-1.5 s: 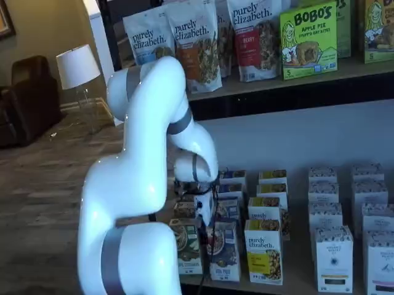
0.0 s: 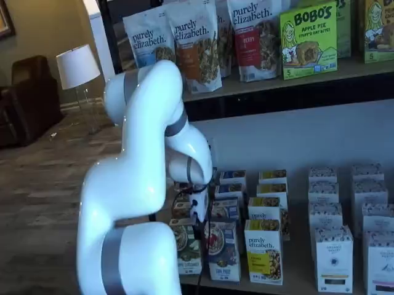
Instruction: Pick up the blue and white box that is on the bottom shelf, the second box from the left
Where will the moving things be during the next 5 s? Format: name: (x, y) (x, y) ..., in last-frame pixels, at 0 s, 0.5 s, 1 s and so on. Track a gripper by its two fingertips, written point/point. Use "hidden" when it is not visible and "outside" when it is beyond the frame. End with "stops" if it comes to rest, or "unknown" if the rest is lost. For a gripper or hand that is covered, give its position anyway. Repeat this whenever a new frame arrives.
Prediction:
gripper: (199, 237)/(204, 218) (199, 236)/(205, 218) (200, 237)/(206, 218) (201, 233)/(206, 214) (203, 231)/(208, 212) (205, 232)/(209, 213) (204, 231)/(209, 213) (204, 232)/(209, 214) (203, 234)/(208, 215) (205, 233)/(210, 213) (207, 233)/(212, 214)

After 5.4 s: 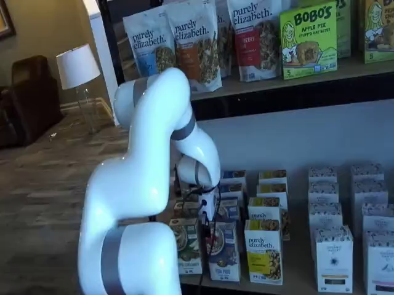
gripper: (207, 235)/(212, 216) (209, 234)/(214, 215) (210, 234)/(215, 215) (212, 236)/(217, 218) (215, 240)/(219, 223) (216, 245)/(220, 227) (216, 244)/(219, 231) (216, 244)/(218, 234) (215, 243)/(218, 233) (214, 244)/(216, 234) (210, 246)/(213, 235)

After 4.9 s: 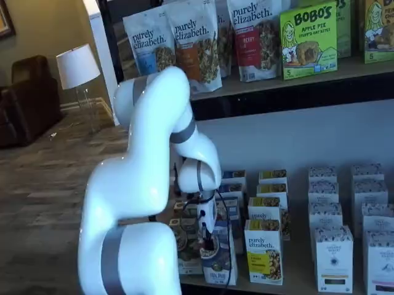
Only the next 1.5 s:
blue and white oatmeal box: (218, 254) (213, 255) (209, 256) (207, 255)
gripper: (211, 245)/(213, 235) (207, 248)/(209, 236) (201, 248)/(204, 237) (199, 247)/(202, 235)

